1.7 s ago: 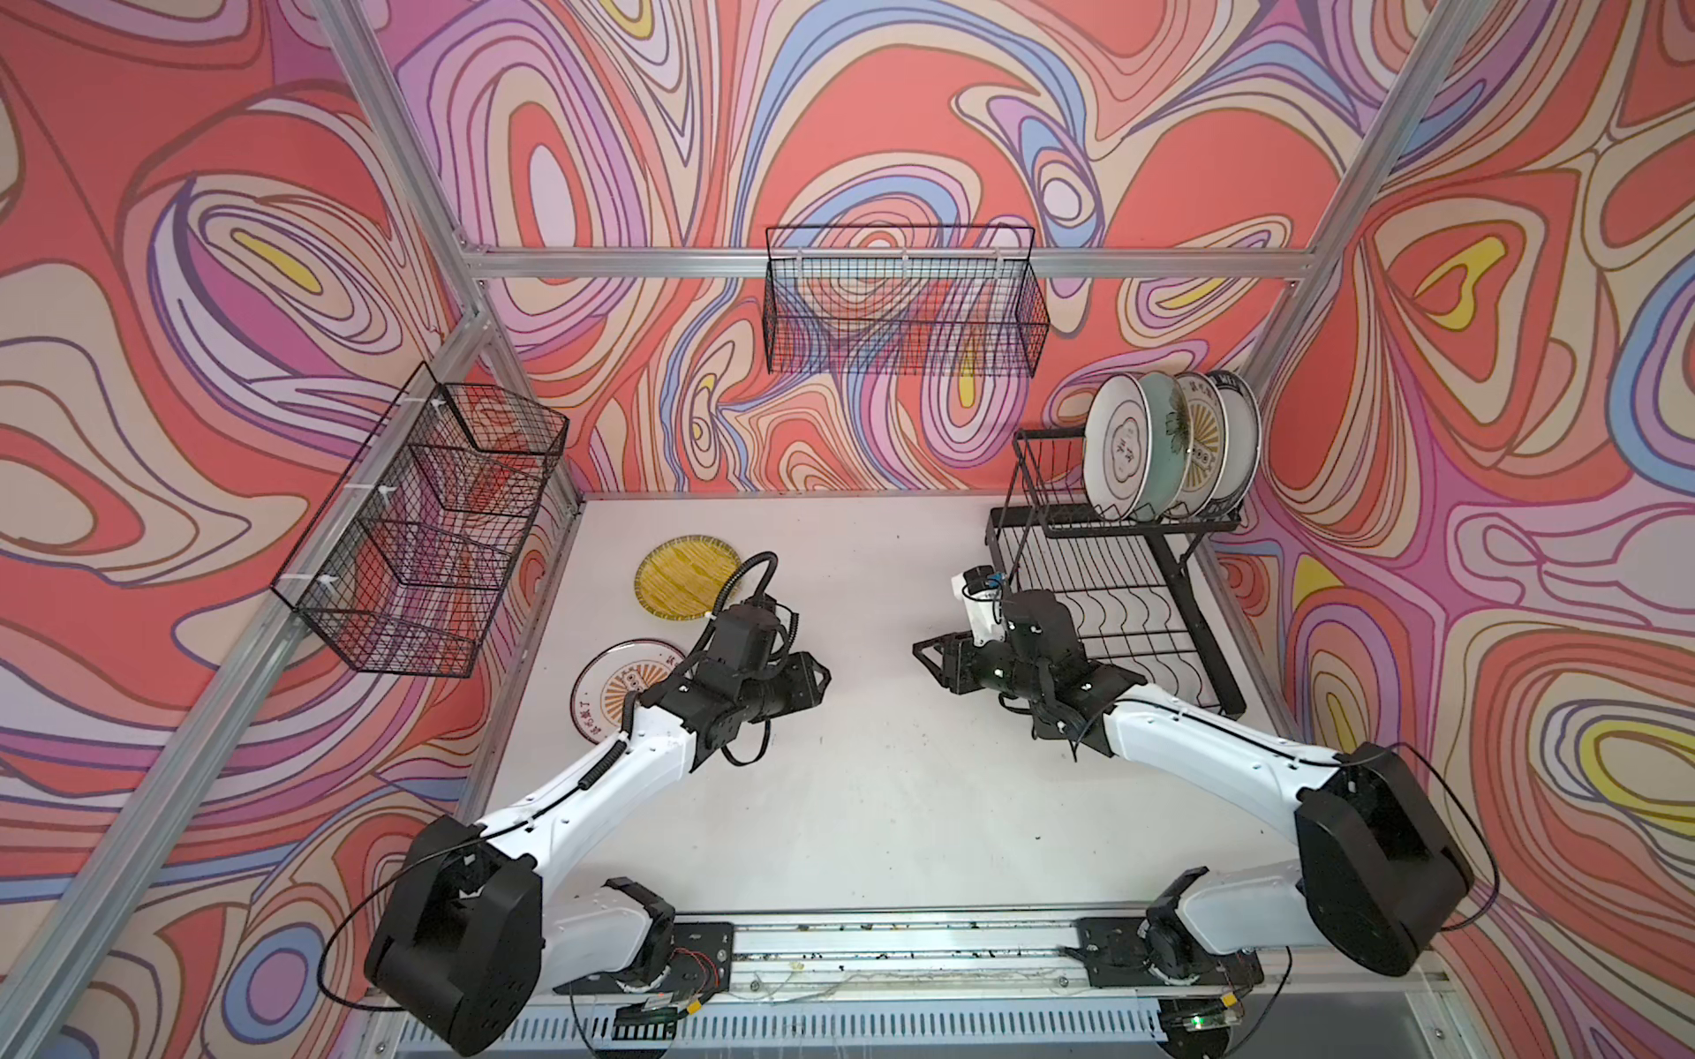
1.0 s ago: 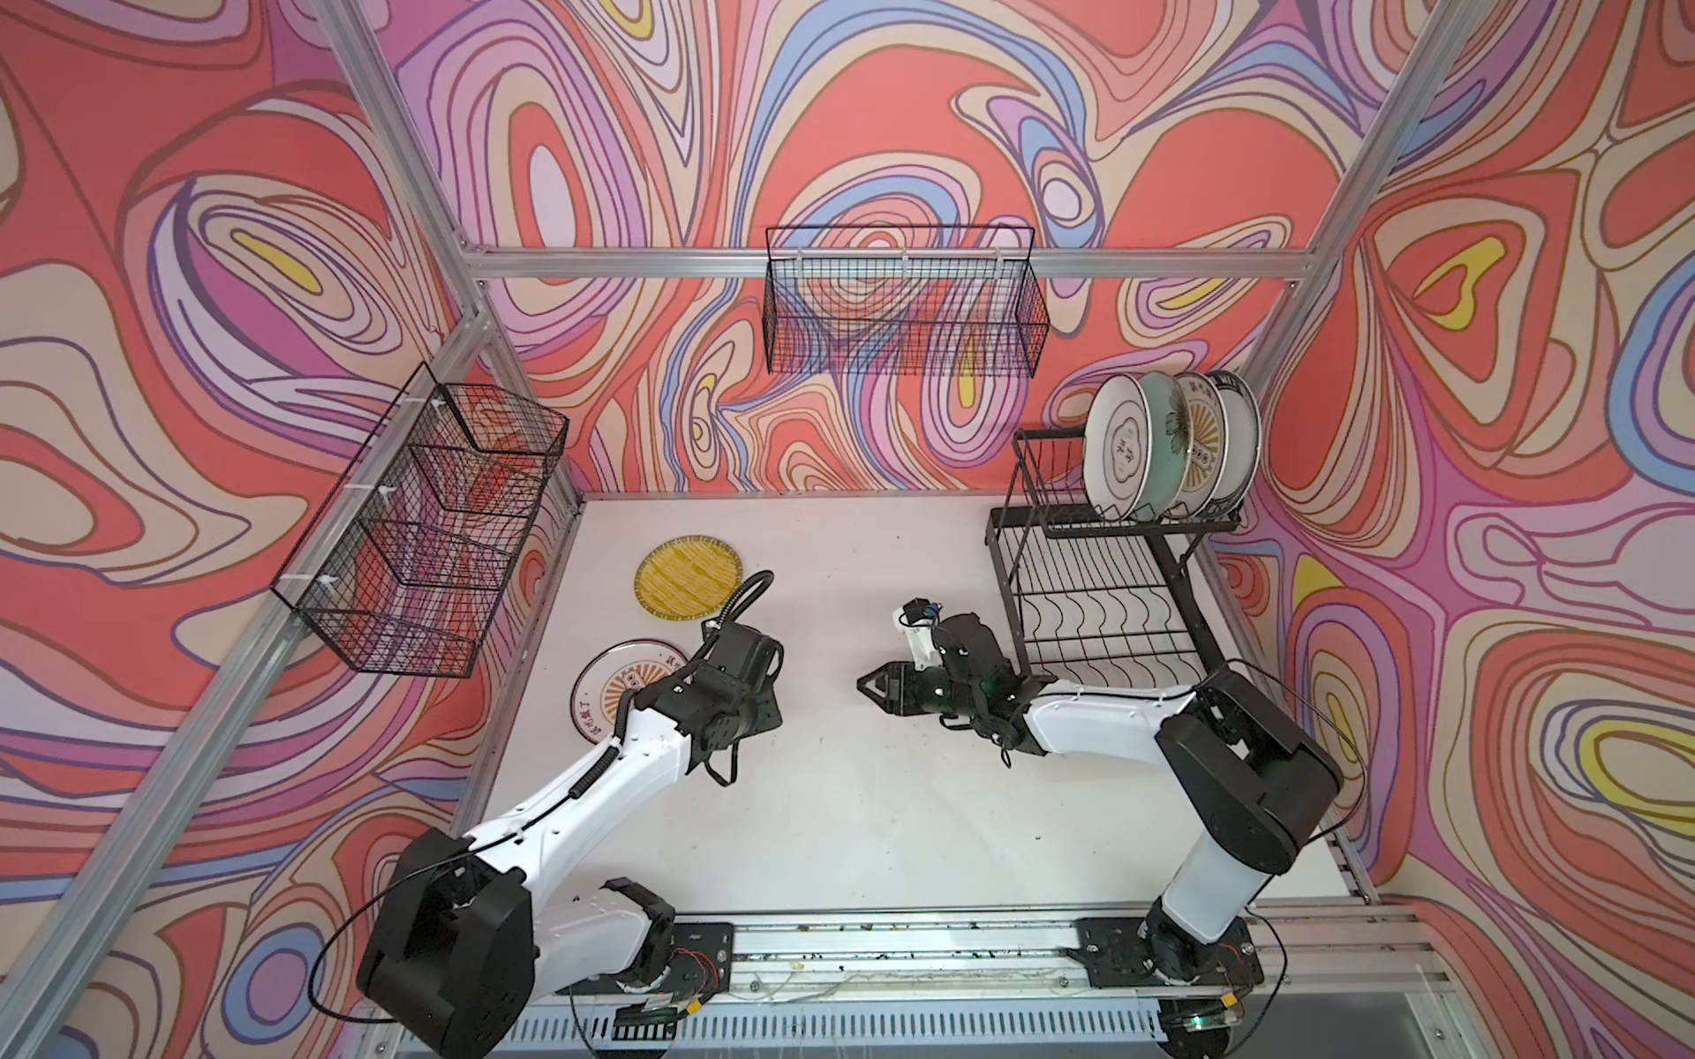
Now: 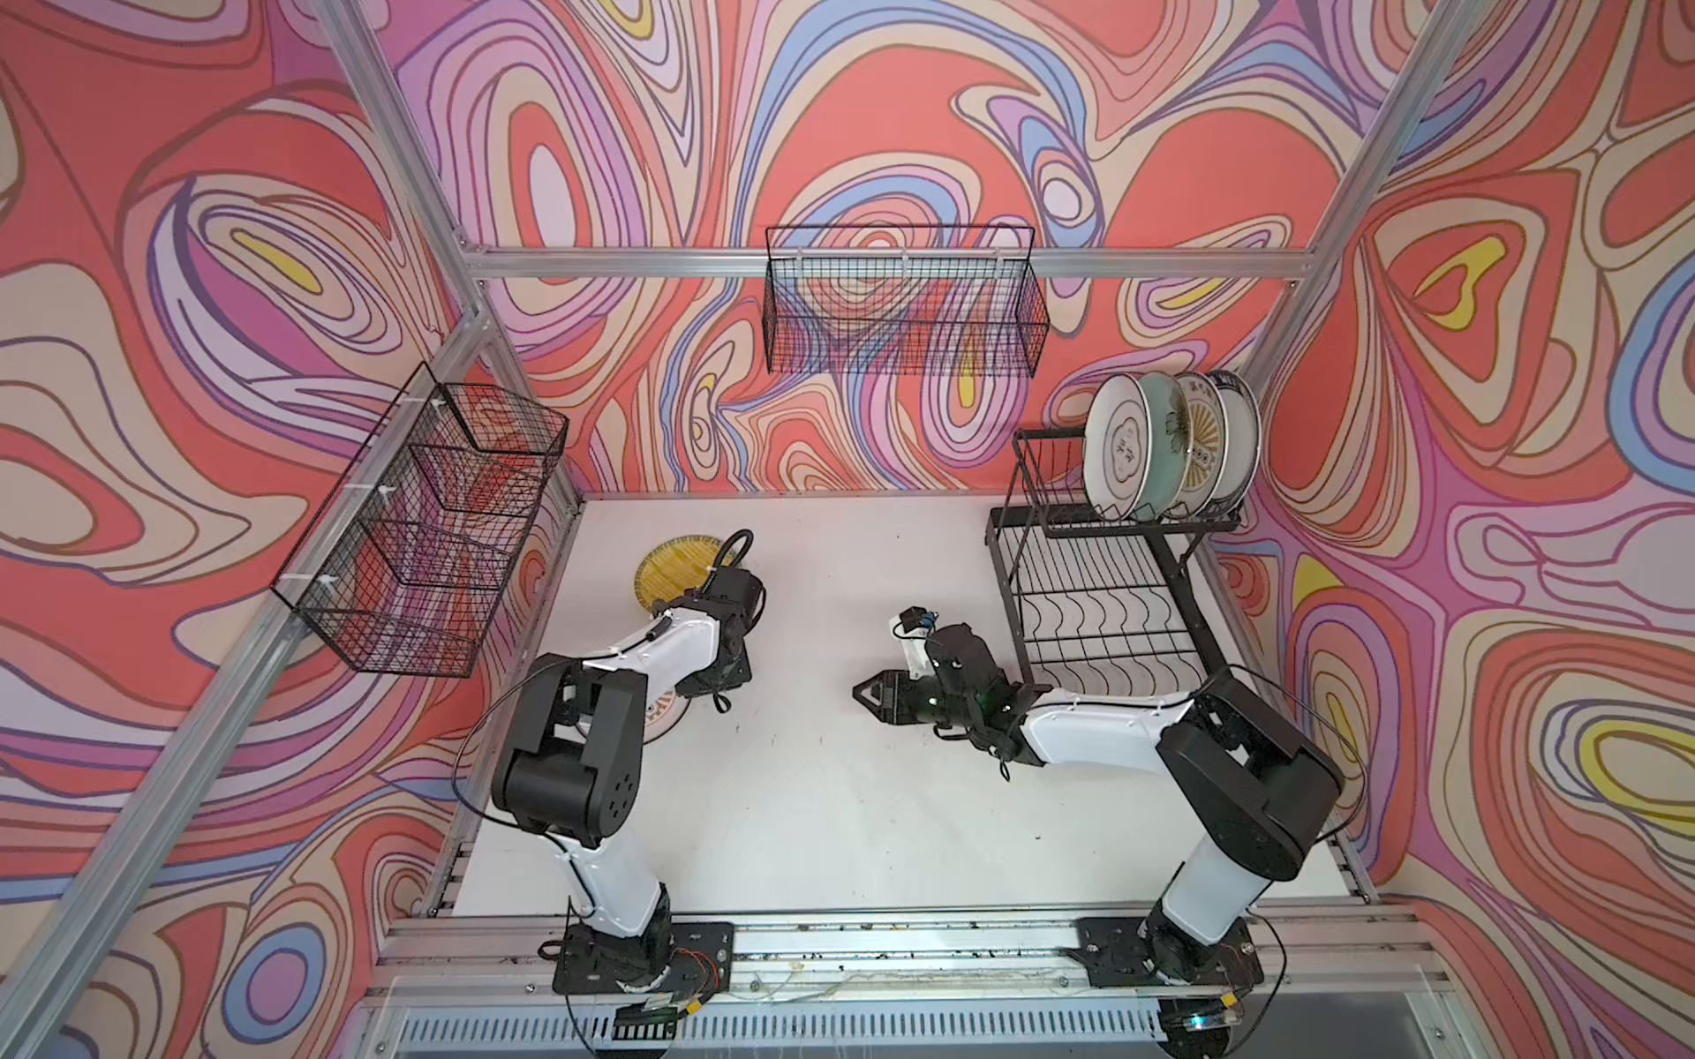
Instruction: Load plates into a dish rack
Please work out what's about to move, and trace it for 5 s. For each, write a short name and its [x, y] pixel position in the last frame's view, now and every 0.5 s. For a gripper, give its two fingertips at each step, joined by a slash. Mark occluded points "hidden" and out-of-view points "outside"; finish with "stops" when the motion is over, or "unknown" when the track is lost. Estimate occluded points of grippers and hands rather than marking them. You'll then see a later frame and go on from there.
white plate with orange sunburst: [628, 691] [628, 691] [628, 691] [628, 691] [628, 691] [628, 691] [626, 696] [625, 701] [629, 702] [651, 706] [693, 705]
robot's left gripper: [694, 683]/[715, 679] [685, 678]/[700, 674] [687, 680]/[697, 678] [688, 681]/[695, 679] [692, 677]/[694, 677] [702, 683]/[704, 682] [672, 677]/[684, 674] [658, 702]/[671, 698] [670, 701]/[681, 698] [689, 702]/[698, 698] [730, 697]/[740, 694]

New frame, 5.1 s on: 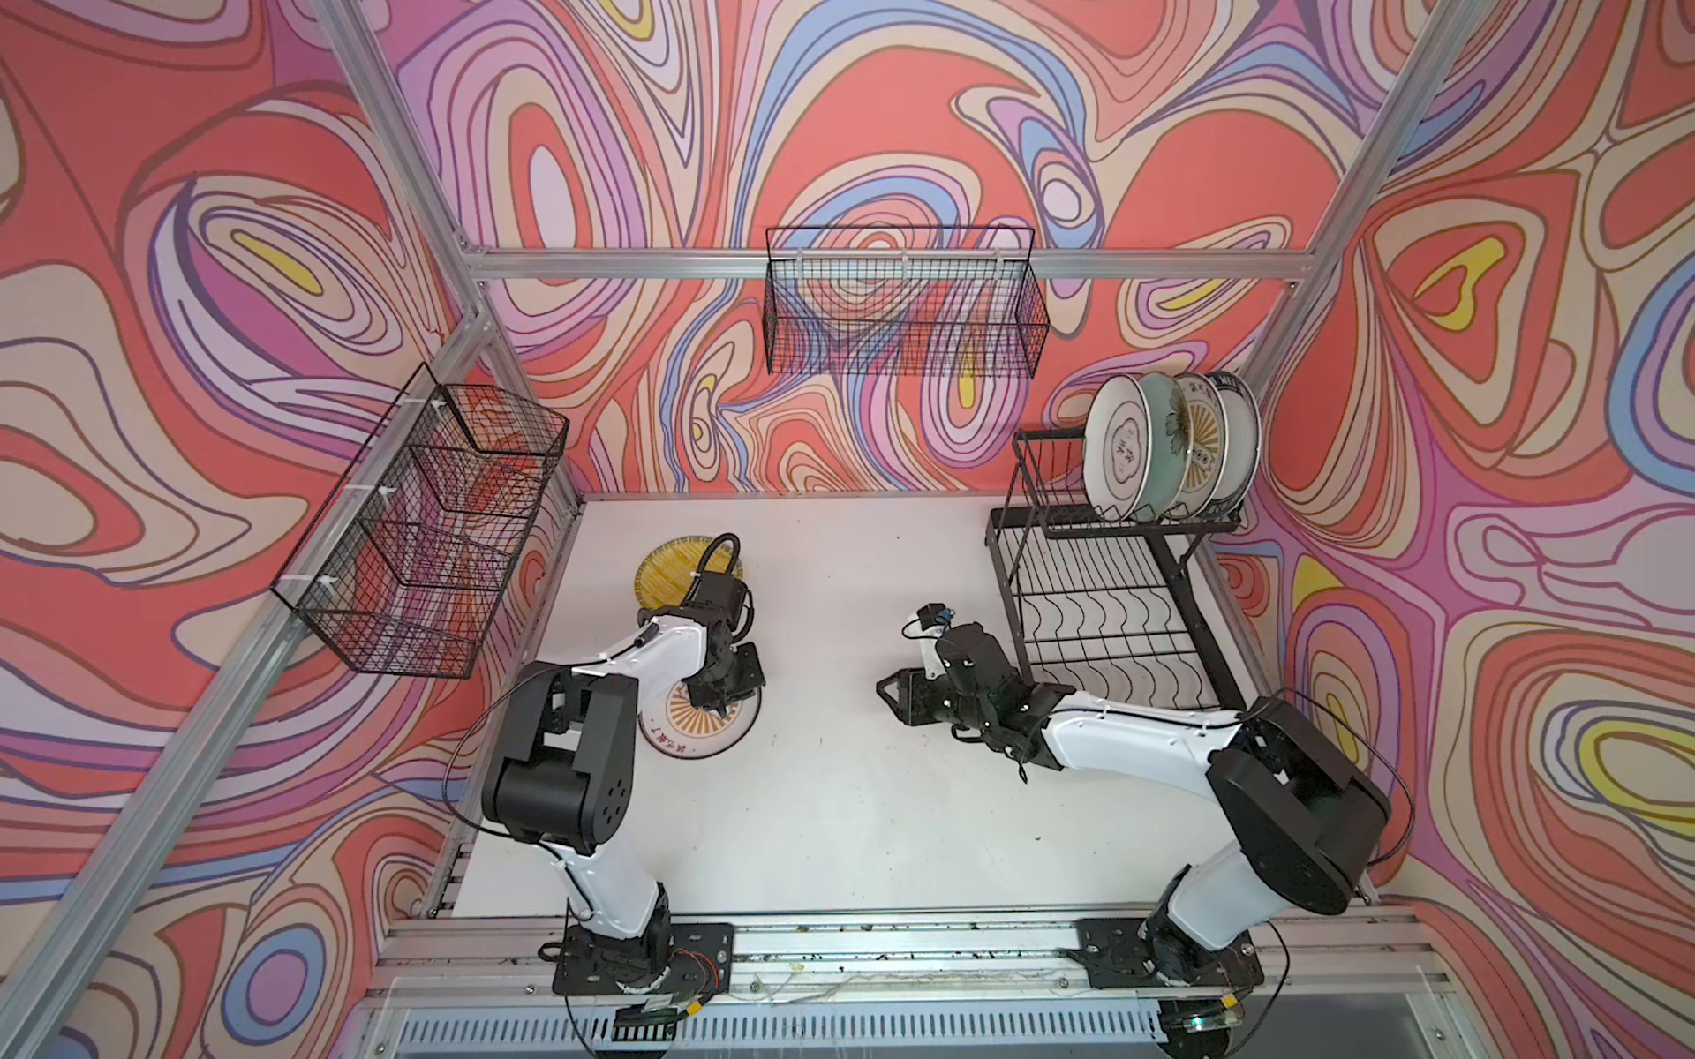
white plate with orange sunburst: [699, 704] [773, 691] [810, 683] stops
robot's left gripper: [738, 696]/[748, 692] [815, 680]/[824, 677] [844, 666]/[854, 663] [791, 658]/[804, 656] [755, 680]/[773, 677] stops
robot's right gripper: [878, 687]/[896, 686] [886, 684]/[905, 682] [907, 683]/[929, 683] [892, 697]/[913, 698] [865, 694]/[884, 698] [856, 682]/[873, 687] [851, 673]/[864, 680] stops

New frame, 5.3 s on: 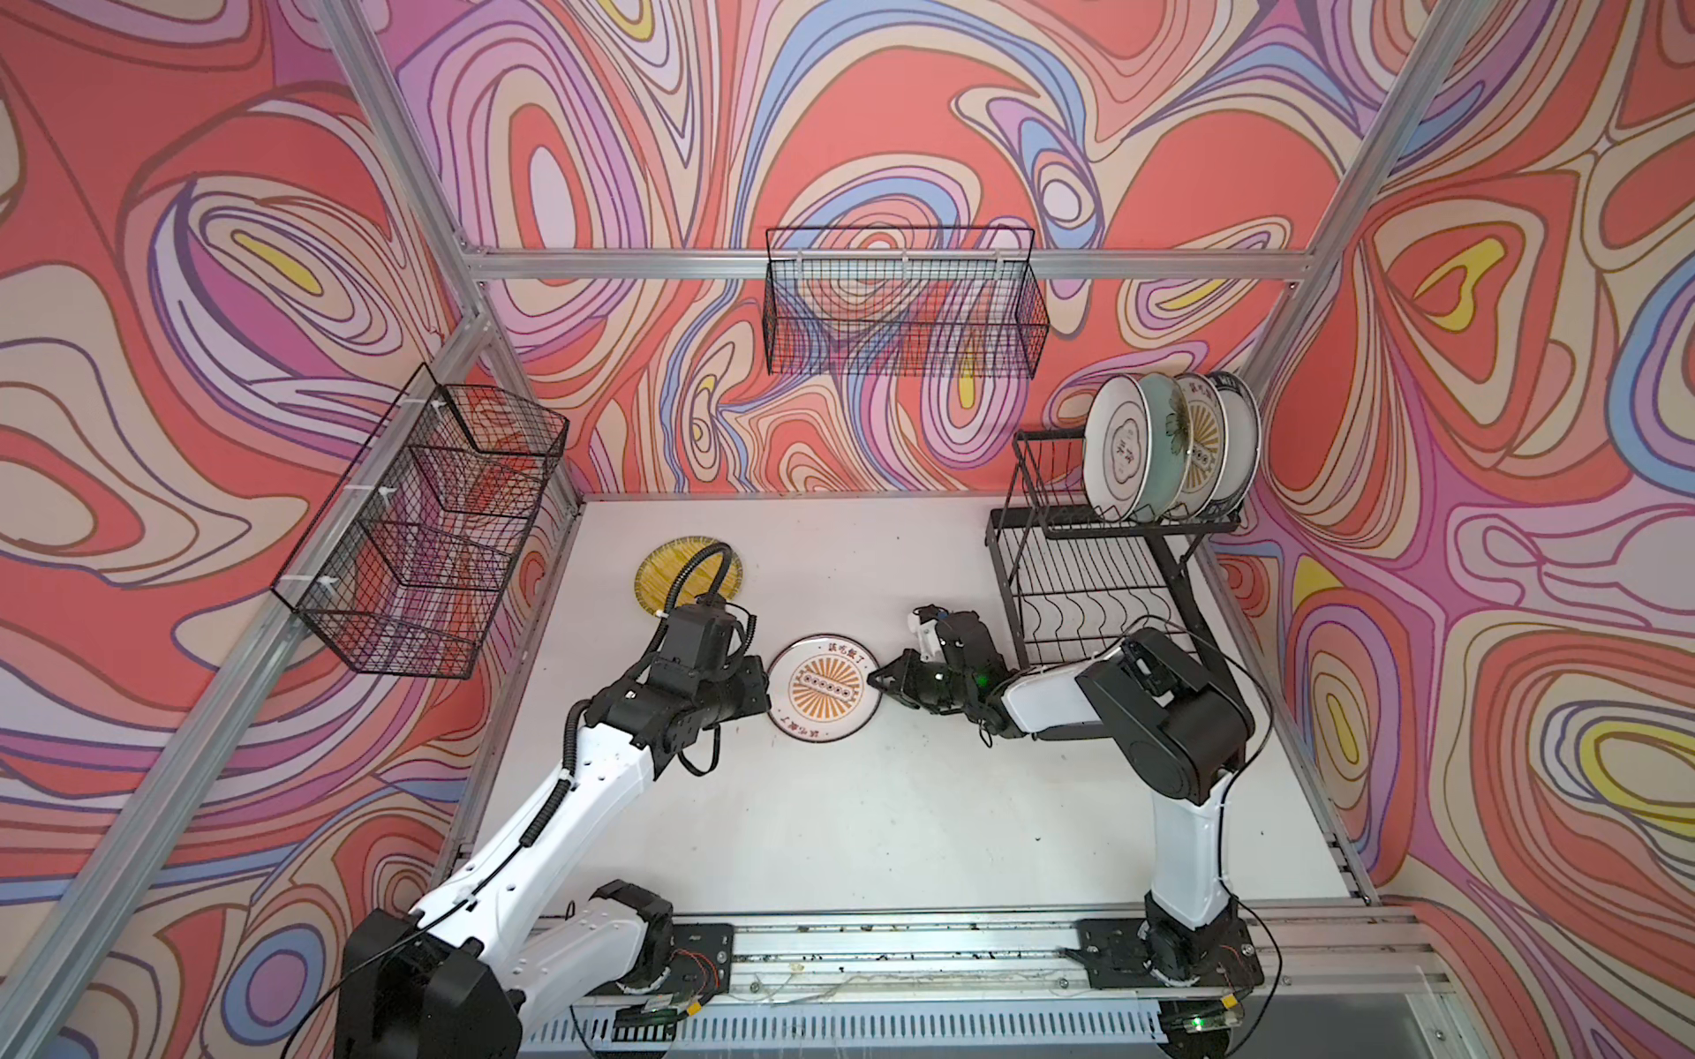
white plate with orange sunburst: [824, 686] [839, 662] [854, 639] [863, 626] [863, 628] [863, 630] [871, 626] [876, 616] [883, 606] [891, 597] [899, 587]
robot's left gripper: [750, 681]/[766, 678] [761, 681]/[778, 677] [791, 671]/[805, 666] [807, 660]/[820, 655] [811, 653]/[820, 650] [815, 647]/[819, 645] [823, 643]/[824, 642] [831, 632]/[832, 631] [828, 632]/[830, 631] [823, 642]/[833, 636] [816, 642]/[827, 637]
robot's right gripper: [869, 678]/[869, 678] [896, 638]/[896, 638] [920, 613]/[921, 613] [916, 619]/[916, 619] [914, 620]/[914, 621] [916, 618]/[916, 619] [916, 622]/[920, 624] [908, 620]/[912, 622] [904, 619]/[905, 620] [906, 617]/[907, 617] [928, 595]/[929, 595]

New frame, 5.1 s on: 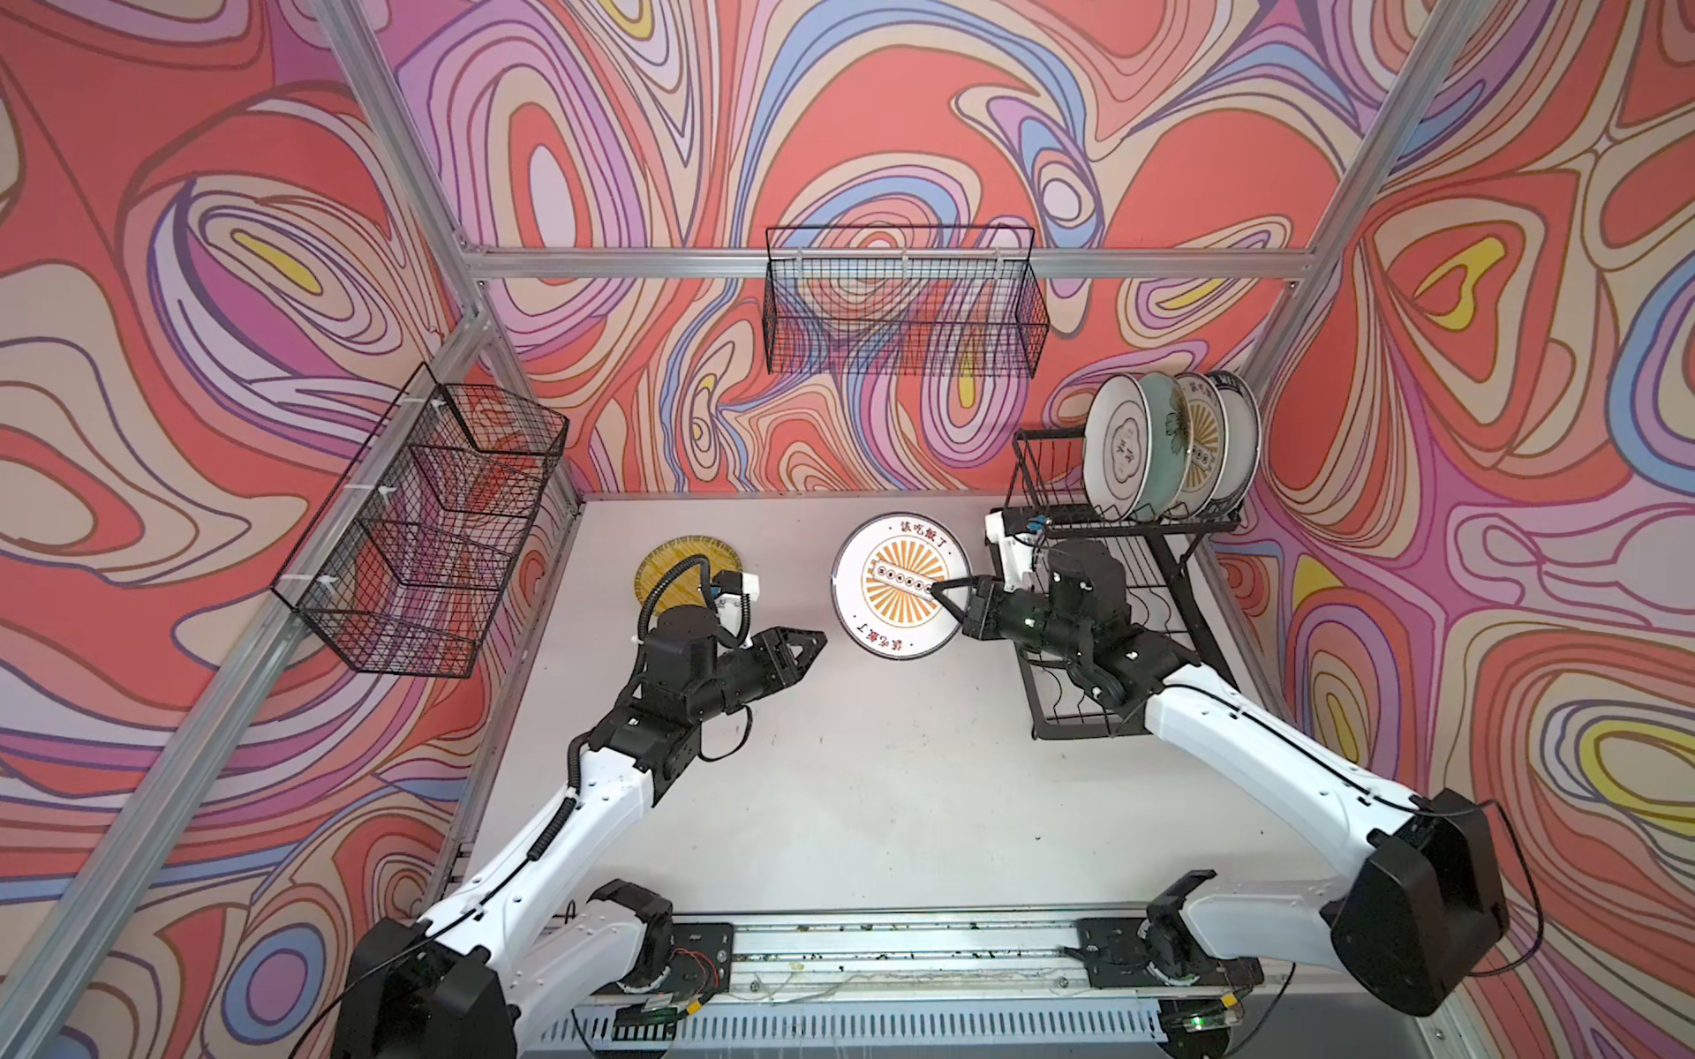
white plate with orange sunburst: [900, 585] [967, 538] [1039, 493] [1099, 459] [1114, 446] [1104, 441] [1091, 446] stops
robot's left gripper: [813, 643]/[824, 638] [796, 639]/[809, 635] [786, 650]/[801, 646] stops
robot's right gripper: [934, 588]/[935, 588] [985, 552]/[987, 552] [1070, 506]/[1072, 506] [1126, 471]/[1128, 471] [1136, 458]/[1138, 458] [1131, 445]/[1133, 445] [1114, 453]/[1116, 452] [1108, 453]/[1111, 453] [1105, 455]/[1107, 454] stops

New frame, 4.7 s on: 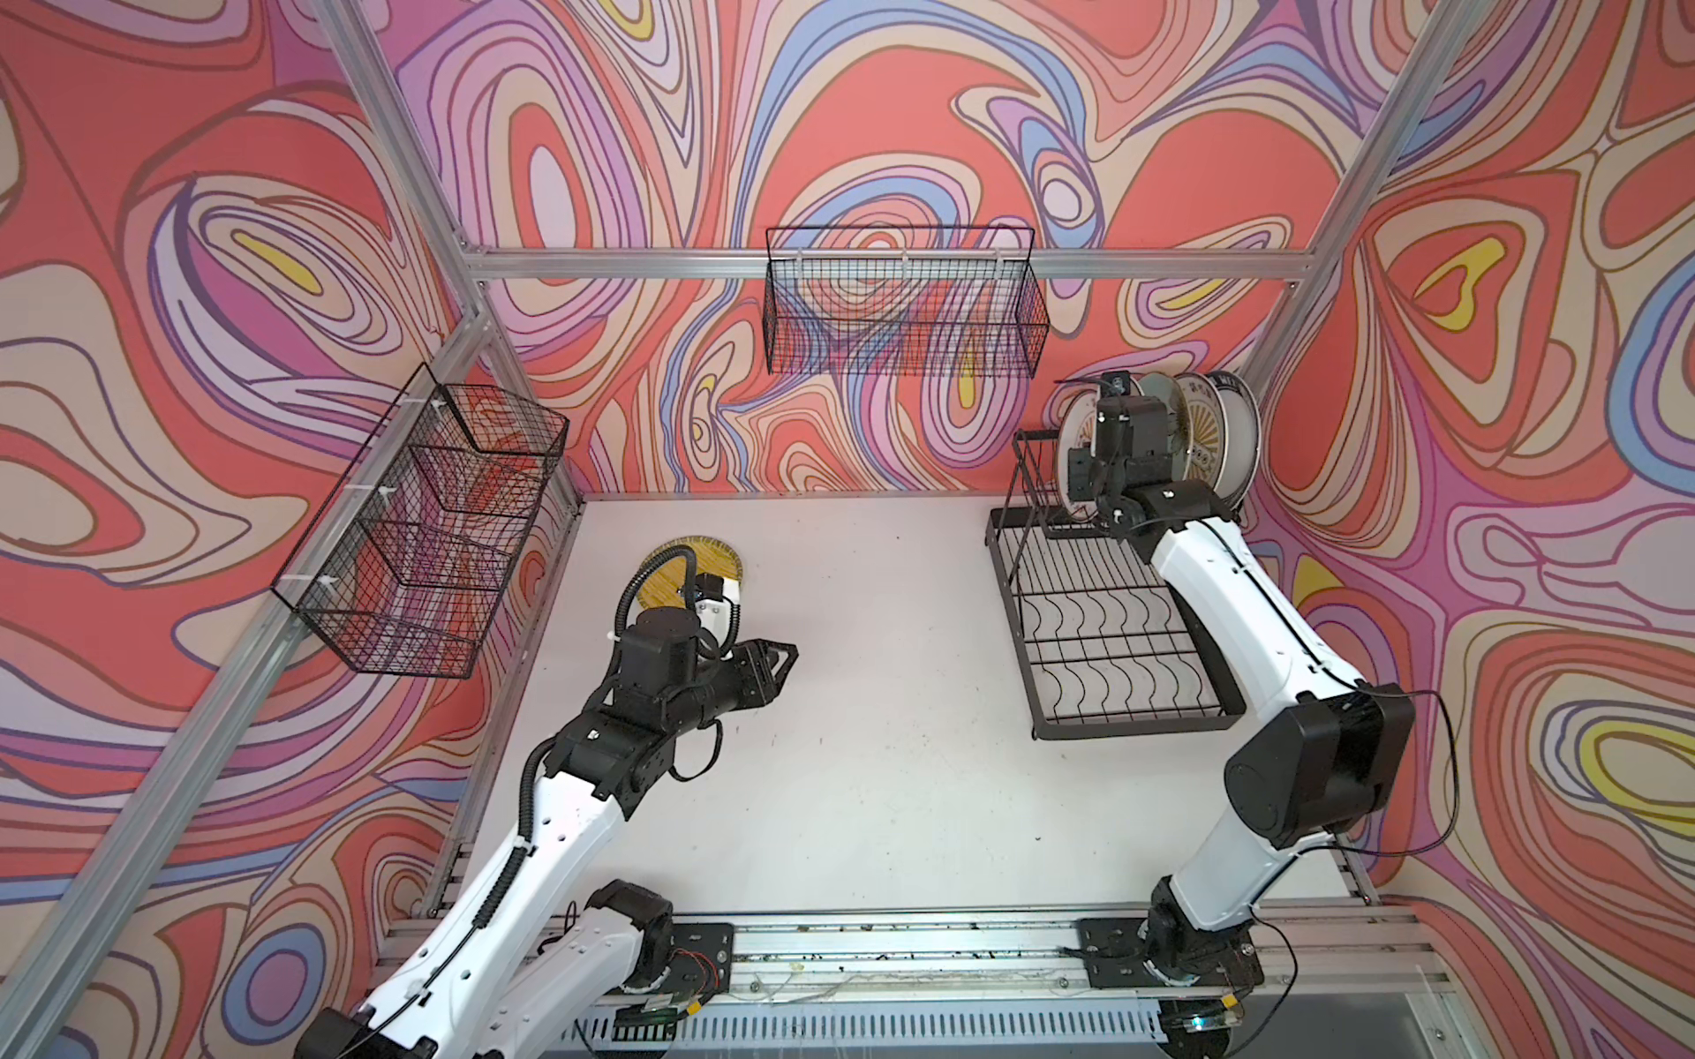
robot's left gripper: [779, 654]/[796, 651] [781, 656]/[798, 653] [781, 651]/[799, 647] [761, 648]/[780, 642] [750, 650]/[770, 644] [748, 656]/[768, 650] [741, 668]/[762, 663] [720, 671]/[741, 664] [696, 672]/[725, 658] [685, 673]/[709, 653] [700, 652]/[717, 631]
robot's right gripper: [1098, 455]/[1114, 454] [1090, 454]/[1118, 452] [1094, 435]/[1127, 434] [1069, 449]/[1099, 447] [966, 554]/[987, 549] [907, 652]/[923, 649] [902, 663]/[915, 662] [907, 672]/[920, 671] [910, 676]/[923, 676] stops

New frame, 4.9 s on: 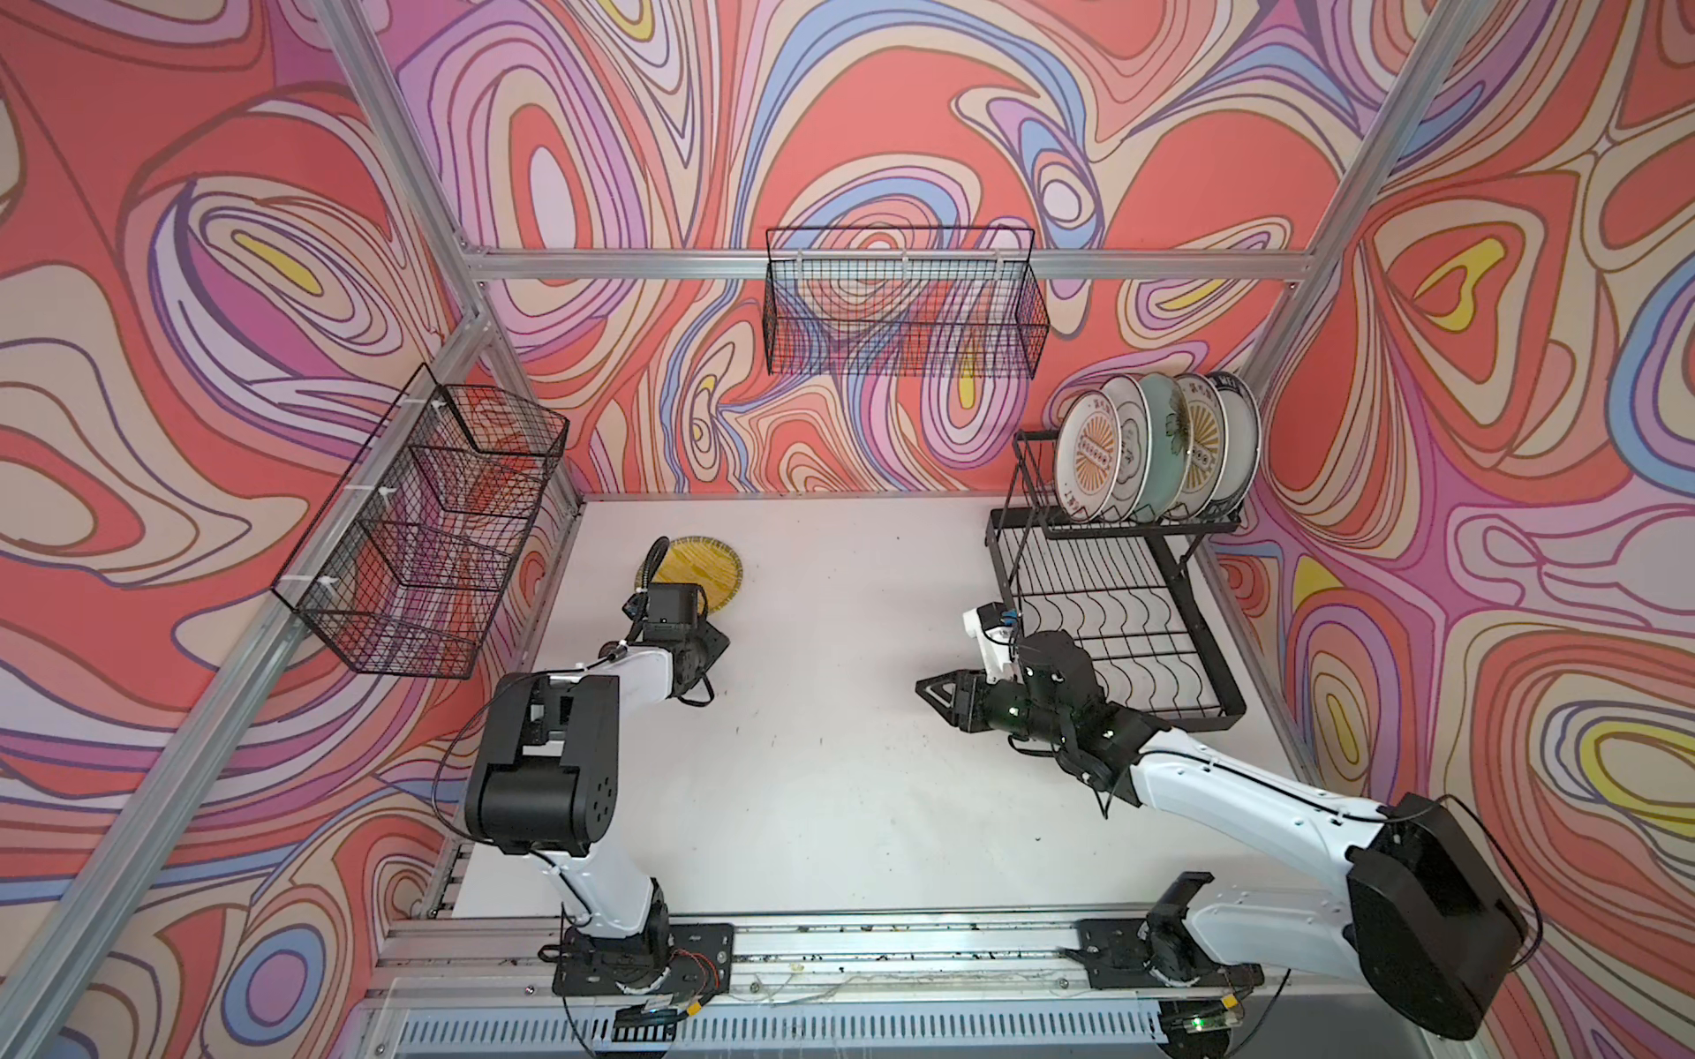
yellow woven plate: [689, 577] [689, 577] [689, 577] [689, 575] [689, 575] [691, 575] [699, 577] [704, 580] [707, 580] [717, 576] [728, 575]
robot's left gripper: [696, 657]/[714, 636] [706, 638]/[720, 618] [703, 631]/[714, 611] [703, 622]/[711, 603] [703, 619]/[709, 604] [703, 620]/[708, 607] [705, 625]/[709, 615] [706, 632]/[710, 623] [709, 631]/[712, 624] [715, 622]/[717, 618] [728, 620]/[729, 617]

